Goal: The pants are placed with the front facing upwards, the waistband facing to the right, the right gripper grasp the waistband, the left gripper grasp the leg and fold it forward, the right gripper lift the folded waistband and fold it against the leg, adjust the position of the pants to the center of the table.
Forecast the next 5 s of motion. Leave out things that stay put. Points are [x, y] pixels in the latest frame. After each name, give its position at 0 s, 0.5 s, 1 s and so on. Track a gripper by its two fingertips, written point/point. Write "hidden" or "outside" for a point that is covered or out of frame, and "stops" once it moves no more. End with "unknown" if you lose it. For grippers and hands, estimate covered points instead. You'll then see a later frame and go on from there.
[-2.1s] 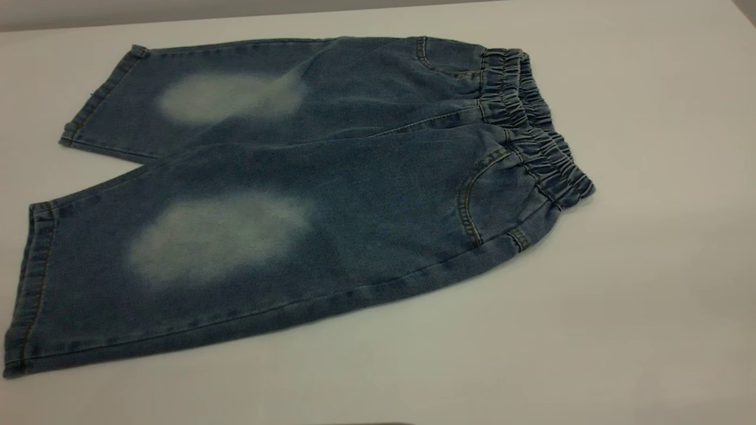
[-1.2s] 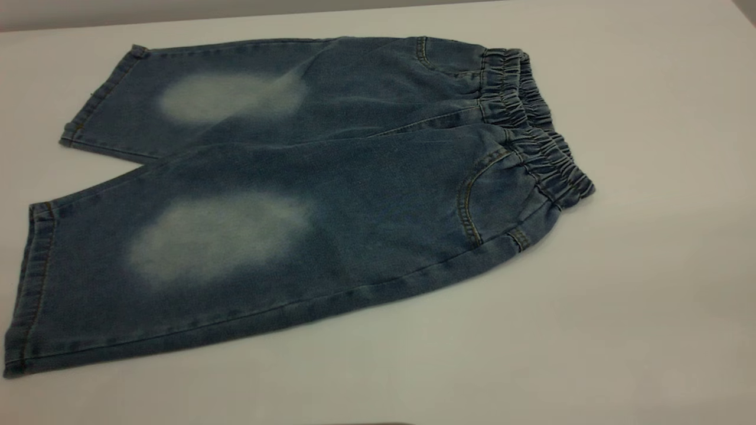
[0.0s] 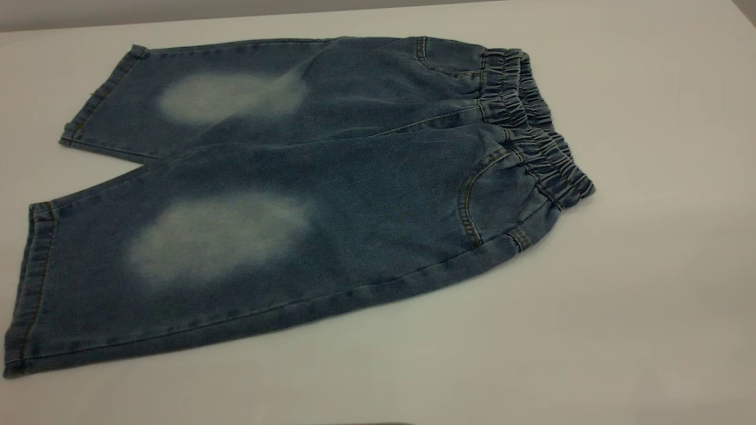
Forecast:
left gripper: outside outside outside outside outside outside outside [98, 117]/[32, 124] [117, 120]/[51, 124] [118, 116]/[52, 120] [118, 113]/[52, 117]
right gripper: outside outside outside outside outside outside [625, 115]/[685, 149] [570, 135]/[621, 172] [555, 157]/[603, 191] [548, 168]/[594, 202] [538, 161]/[582, 194]

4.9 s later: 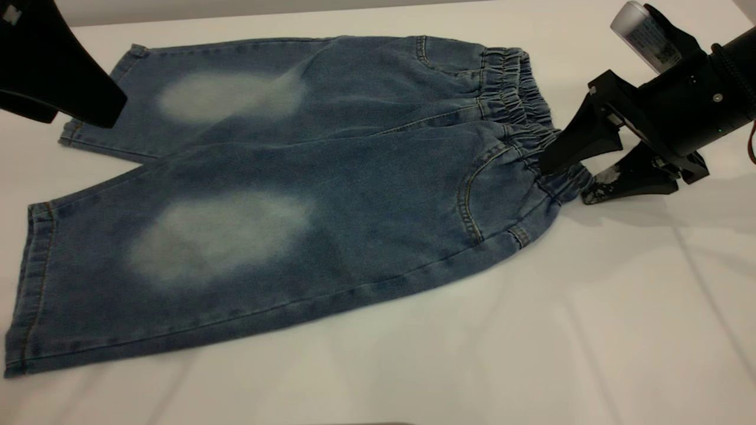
blue denim pants: [286, 188] [286, 188] [286, 188] [286, 188] [286, 188] [286, 188] [286, 188] [286, 188] [285, 185] [284, 176] [298, 170]
left gripper: [118, 113]/[52, 117] [118, 113]/[52, 117] [111, 118]/[44, 119] [76, 206]/[26, 209] [40, 293]/[9, 299] [37, 352]/[12, 354] [44, 362]/[16, 366] [43, 362]/[24, 370] [32, 349]/[22, 355] [13, 296]/[9, 302] [0, 257]/[0, 264]
right gripper: [541, 164]/[585, 197] [528, 153]/[572, 186] [539, 162]/[579, 192] [545, 165]/[574, 188] [550, 169]/[569, 183] [551, 166]/[566, 178] [551, 164]/[565, 176] [550, 164]/[565, 176] [550, 164]/[565, 176] [545, 158]/[559, 171] [564, 167]/[581, 181]

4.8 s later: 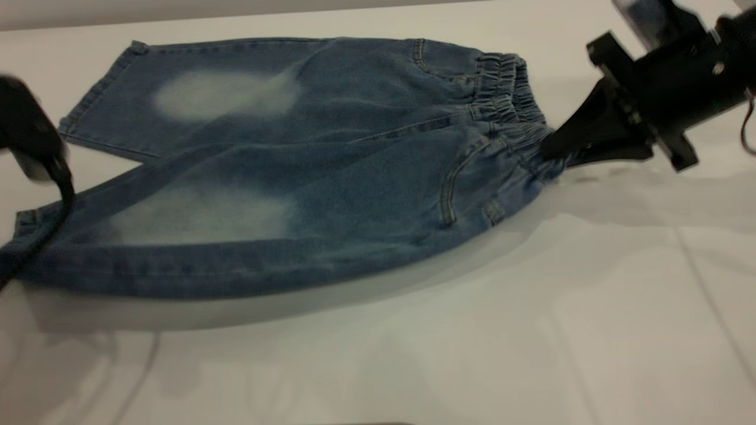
blue denim pants: [283, 170] [320, 171] [305, 137] [346, 131] [354, 127] [356, 125] [357, 126] [357, 126] [357, 126] [360, 106] [371, 91]
left gripper: [0, 257]/[0, 264] outside outside [169, 65]/[161, 71] [187, 48]/[178, 52] [191, 37]/[174, 45] [184, 35]/[158, 48] outside [206, 17]/[197, 24] [289, 63]/[271, 82] [392, 126]/[366, 149]
right gripper: [542, 150]/[558, 163] [598, 192]/[617, 207] [586, 118]/[602, 133] [564, 100]/[571, 116] [561, 93]/[568, 108] [560, 83]/[571, 110] [539, 63]/[565, 120] [543, 109]/[591, 173] [549, 125]/[591, 185] [561, 56]/[585, 92] [573, 0]/[586, 12]

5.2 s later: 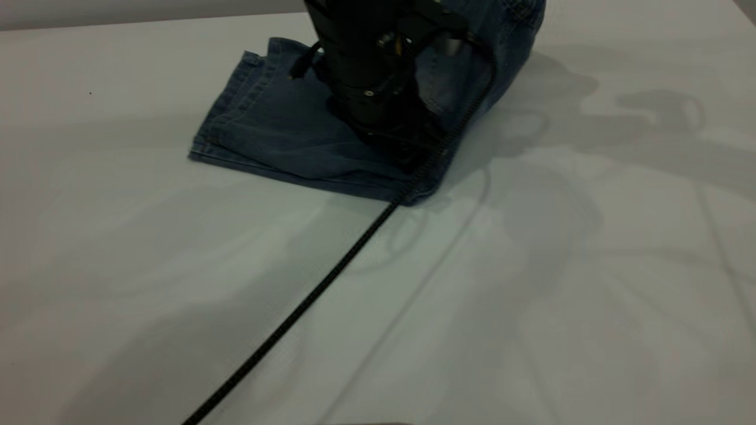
blue denim pants: [383, 94] [385, 94] [360, 86] [372, 89] [391, 98] [393, 109] [382, 120] [368, 124] [354, 125] stops
left gripper: [435, 159]/[411, 172] [380, 69]/[354, 84] [295, 109]/[273, 123] [358, 130]/[335, 143] [311, 44]/[297, 55] outside outside outside outside outside outside
right gripper: outside outside outside outside outside outside [321, 57]/[343, 68] [281, 49]/[328, 61] [222, 39]/[307, 50] [261, 86]/[337, 115] [283, 130]/[347, 162]

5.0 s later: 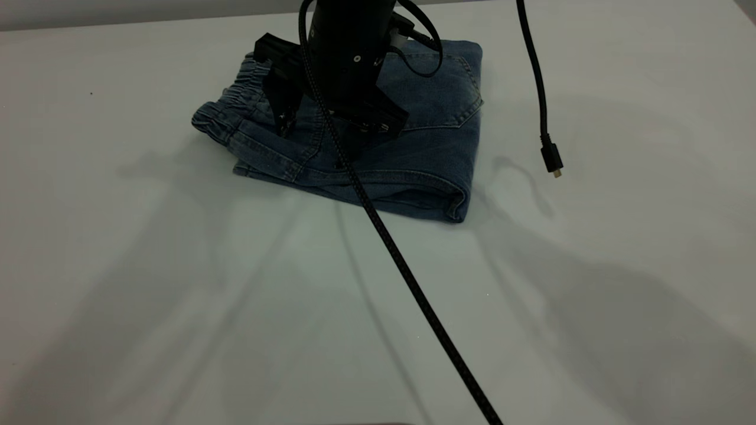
blue denim pants: [356, 127] [368, 133] [380, 139] stops
right gripper: [283, 130]/[347, 162] [304, 155]/[370, 172] [325, 181]/[392, 183] outside outside outside outside outside outside outside outside

